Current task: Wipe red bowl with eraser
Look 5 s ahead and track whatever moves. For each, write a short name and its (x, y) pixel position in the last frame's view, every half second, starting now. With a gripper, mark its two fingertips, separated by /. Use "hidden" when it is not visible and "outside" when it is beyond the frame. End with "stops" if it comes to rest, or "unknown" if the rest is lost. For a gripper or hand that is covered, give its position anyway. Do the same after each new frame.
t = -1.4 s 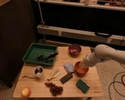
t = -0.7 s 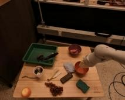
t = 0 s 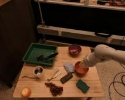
robot's right gripper: (78, 64)/(82, 67) (78, 64)/(82, 67) (78, 64)/(82, 67) (78, 64)/(82, 67) (76, 63)/(81, 66) (75, 66)/(77, 68) (65, 71)/(72, 77) (58, 73)/(70, 82) (59, 73)/(70, 82) (58, 73)/(69, 82) (59, 73)/(69, 82)

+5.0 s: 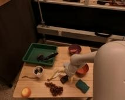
black rectangular eraser: (66, 78) (68, 76) (69, 75) (72, 72) (75, 68) (79, 64) (79, 65) (79, 64) (80, 64) stops
robot's right gripper: (59, 73)/(69, 82) (62, 76)/(66, 80) (66, 76)/(67, 77) (73, 72)/(74, 72) (81, 65)/(82, 66) (80, 64)/(80, 65) (78, 66)/(79, 67) (78, 66)/(79, 67) (79, 64)/(79, 65) (79, 64)/(80, 65) (80, 66)/(80, 66)

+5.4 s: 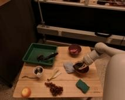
black rectangular eraser: (79, 65) (81, 67) (80, 66) (80, 66) (79, 65) (83, 65) (83, 63) (79, 63) (81, 65) (81, 65) (81, 63)
robot's right gripper: (78, 67)/(78, 68) (79, 69)/(79, 69) (83, 68)/(83, 69) (80, 65)/(80, 65) (78, 66)/(78, 67) (81, 67)/(81, 68) (81, 65)/(82, 66) (78, 65)/(79, 65) (77, 67)/(78, 68) (82, 68)/(82, 69) (80, 65)/(81, 65)

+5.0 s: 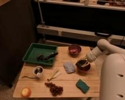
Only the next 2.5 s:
black rectangular eraser: (81, 63) (80, 64) (79, 66) (82, 65) (82, 63) (78, 63)
robot's right gripper: (80, 65)/(81, 65) (78, 65)/(79, 65) (78, 68)/(78, 68) (81, 68)/(82, 69) (81, 65)/(82, 65) (77, 64)/(78, 64)

